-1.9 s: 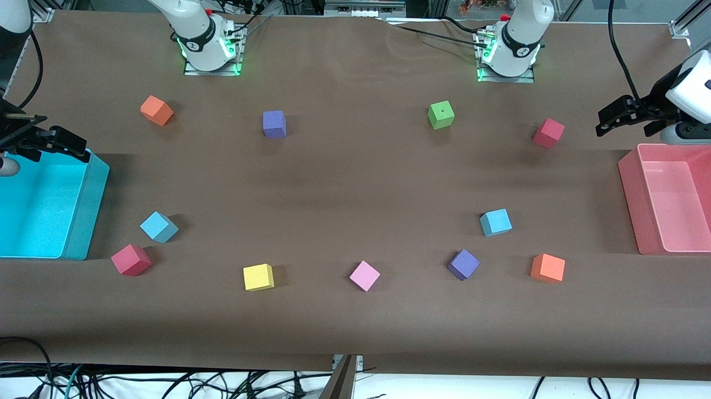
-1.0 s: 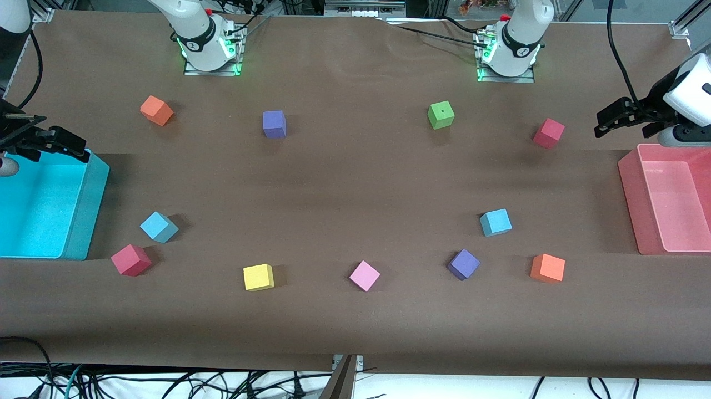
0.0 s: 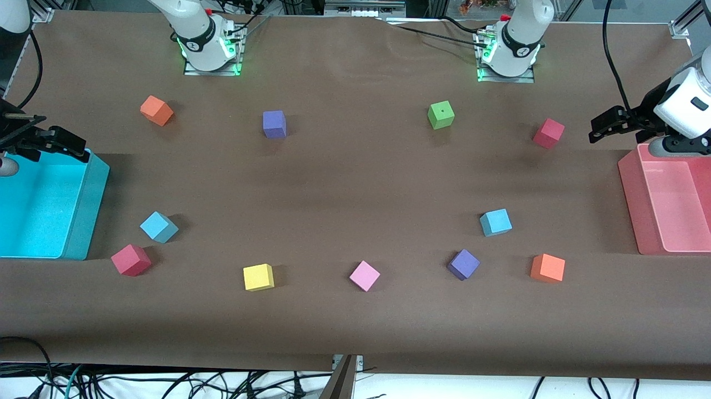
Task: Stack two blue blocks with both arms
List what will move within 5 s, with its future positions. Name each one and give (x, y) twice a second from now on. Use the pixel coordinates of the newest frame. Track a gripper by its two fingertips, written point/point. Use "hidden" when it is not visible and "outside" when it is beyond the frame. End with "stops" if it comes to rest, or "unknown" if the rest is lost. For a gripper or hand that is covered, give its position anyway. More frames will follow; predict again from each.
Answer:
light blue block: (159, 227) (159, 227) (159, 227) (159, 227) (159, 227) (159, 227) (166, 229) (177, 231) (189, 233) (272, 218) (343, 192)
robot's right gripper: (41, 158)/(85, 159) (41, 158)/(85, 159) (41, 158)/(85, 159) (54, 169)/(96, 170) (94, 217)/(129, 201) (128, 234)/(155, 213) (144, 237)/(167, 216) (152, 233)/(168, 218) (176, 236)/(191, 224) (259, 218)/(276, 212) (329, 192)/(347, 191)

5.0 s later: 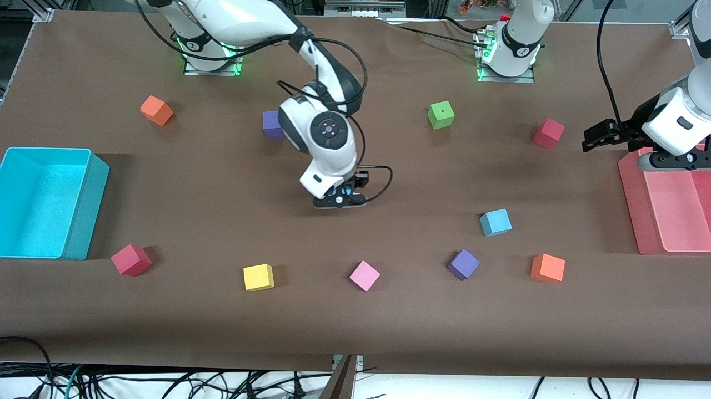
light blue block: (348, 191) (360, 186) (373, 182) stops
robot's left gripper: (585, 147)/(627, 147) (585, 148)/(627, 147) (584, 148)/(626, 148) (584, 148)/(626, 148) (582, 150)/(622, 150) (542, 179)/(579, 176) (504, 203)/(537, 198) (491, 213)/(521, 209) (483, 217)/(511, 213) (480, 225)/(508, 222) (484, 229)/(502, 227)
robot's right gripper: (332, 191)/(350, 190) (359, 183)/(376, 183) (361, 181)/(381, 181) (356, 179)/(386, 178) (316, 203)/(343, 183) (321, 203)/(344, 179) (326, 218)/(336, 188) (338, 219)/(340, 190) (348, 217)/(347, 188) (348, 216)/(348, 187) (352, 214)/(353, 185)

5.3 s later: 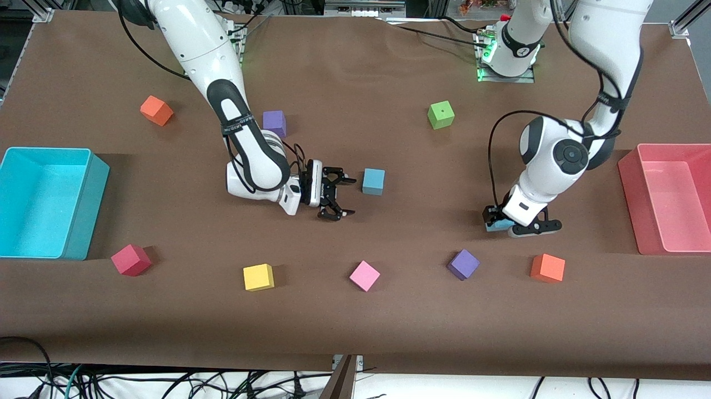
light blue block: (499, 219) (462, 195) (427, 184) (413, 184) (392, 182) (377, 178) stops
robot's left gripper: (488, 223)/(506, 221) (450, 197)/(468, 193) (416, 187)/(435, 181) (403, 190)/(421, 184) (382, 181)/(400, 175) (372, 182)/(390, 175) (366, 180)/(383, 174) (365, 183)/(384, 176) (361, 183)/(388, 173) (374, 175)/(406, 166) (438, 166)/(476, 156)
robot's right gripper: (354, 211)/(355, 183) (356, 206)/(358, 178) (363, 199)/(364, 172) (359, 197)/(360, 170) (359, 197)/(360, 170) (359, 197)/(360, 170) (359, 197)/(360, 170) (359, 197)/(360, 170) (359, 197)/(361, 170) (355, 205)/(358, 178) (345, 210)/(348, 181)

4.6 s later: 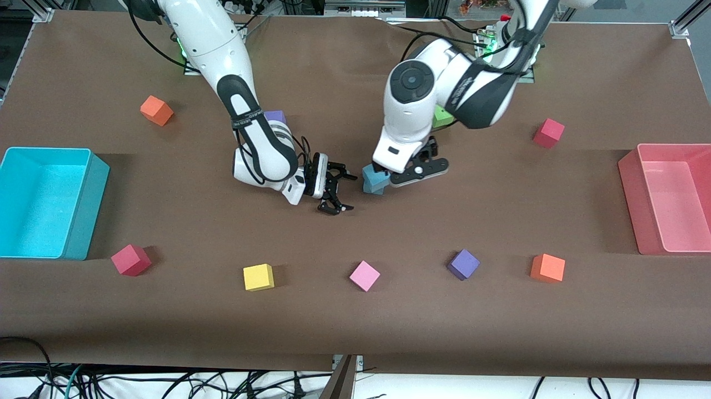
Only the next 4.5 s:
robot's left gripper: (387, 171)/(421, 162) (455, 169)/(495, 160) (525, 170)/(570, 170) (581, 154)/(629, 156) (584, 147)/(629, 148) (589, 156)/(633, 156) (582, 154)/(627, 155) stops
robot's right gripper: (352, 207)/(356, 180) (339, 212)/(342, 183) (312, 222)/(323, 191) (271, 228)/(295, 205) (160, 247)/(193, 230) (62, 231)/(103, 220) (73, 201)/(111, 199) (54, 181)/(95, 180) stops

